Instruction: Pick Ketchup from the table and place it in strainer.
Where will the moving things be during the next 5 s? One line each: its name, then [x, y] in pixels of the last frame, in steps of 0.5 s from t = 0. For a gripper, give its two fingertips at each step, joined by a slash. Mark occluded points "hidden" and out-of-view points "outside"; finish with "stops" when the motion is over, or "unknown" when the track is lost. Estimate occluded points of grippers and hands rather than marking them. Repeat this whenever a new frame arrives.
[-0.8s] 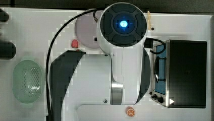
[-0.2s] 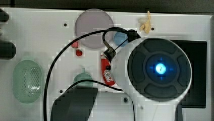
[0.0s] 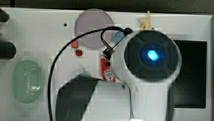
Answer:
red ketchup bottle: [107, 70] hidden hidden hidden hidden [109, 67] [109, 62] [79, 62] [41, 71] [28, 82] [30, 84]
gripper: [129, 75]/[112, 59] [121, 73]/[104, 66] [116, 71]/[100, 71] [117, 68]/[102, 69] [112, 73]/[100, 75] [113, 72]/[103, 73] [117, 70]/[105, 71] [89, 60]/[74, 61] [39, 77]/[25, 78] [25, 89]/[6, 88] [40, 88]/[24, 84]

